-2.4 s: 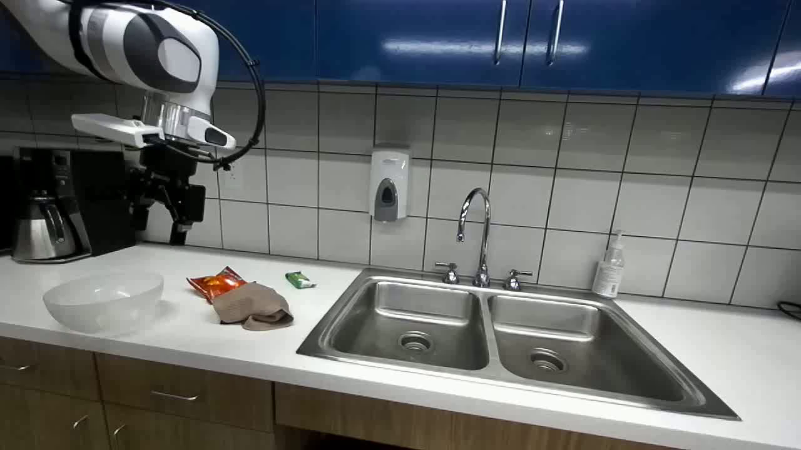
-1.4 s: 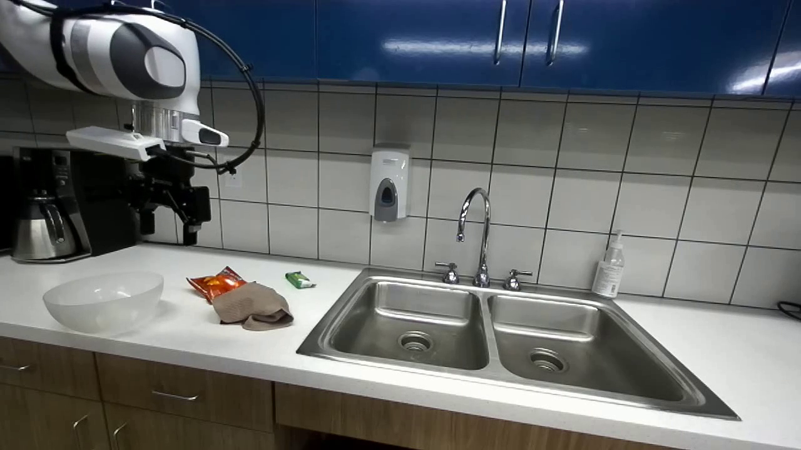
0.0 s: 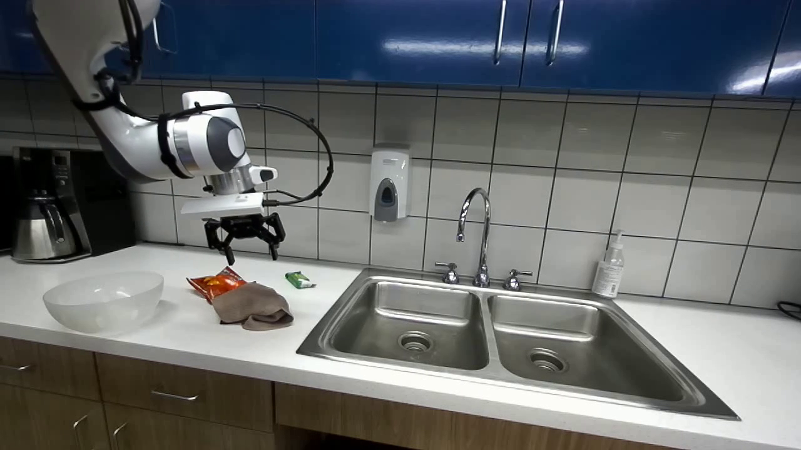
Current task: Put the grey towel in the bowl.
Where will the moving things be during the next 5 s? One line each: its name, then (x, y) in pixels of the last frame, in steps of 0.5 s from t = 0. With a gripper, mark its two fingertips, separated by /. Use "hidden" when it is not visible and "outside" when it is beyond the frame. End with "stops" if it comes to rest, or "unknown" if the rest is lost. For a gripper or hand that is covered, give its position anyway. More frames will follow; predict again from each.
grey-brown towel: (254, 306) (254, 306) (254, 306) (254, 306) (254, 306) (254, 306) (255, 307) (255, 304) (256, 290) (254, 262) (243, 240)
gripper: (273, 259)/(233, 265) (279, 267)/(241, 273) (285, 283)/(247, 288) (282, 290)/(244, 296) (275, 301)/(238, 306) (274, 305)/(237, 310) (267, 309)/(250, 312) (265, 309)/(261, 309) (262, 285)/(259, 286) (260, 256)/(256, 256) (250, 231)/(247, 232)

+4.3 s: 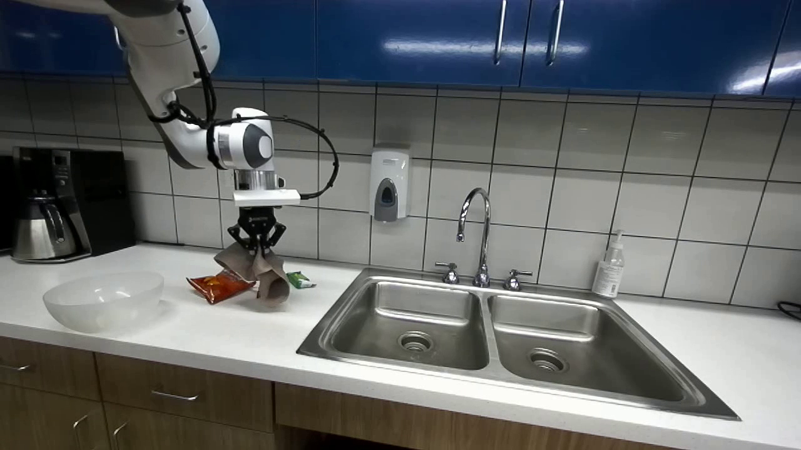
grey-brown towel: (257, 270) (248, 245) (231, 230) (213, 215) (185, 207) (154, 208) (126, 214) (106, 226) (90, 238) (87, 252) (92, 268)
gripper: (262, 264)/(258, 265) (254, 239)/(250, 240) (245, 217)/(241, 218) (220, 207)/(216, 207) (191, 200)/(187, 200) (163, 198)/(158, 199) (137, 205)/(132, 205) (116, 213)/(111, 214) (98, 225)/(93, 226) (98, 242)/(92, 243) (103, 261)/(98, 262)

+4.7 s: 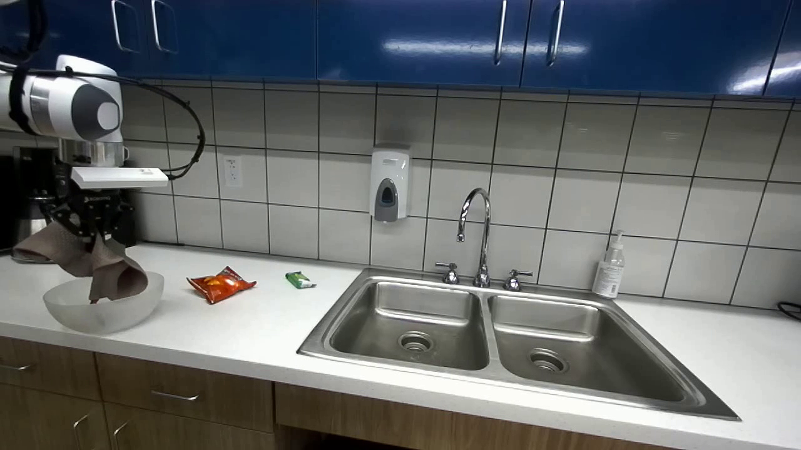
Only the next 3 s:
grey-brown towel: (89, 260) (95, 275) (101, 289) (105, 301) stops
gripper: (100, 251)/(95, 252) (106, 268)/(101, 269) (121, 271)/(90, 277) (139, 257)/(92, 266) (160, 241)/(113, 248) (187, 234)/(137, 240) unknown

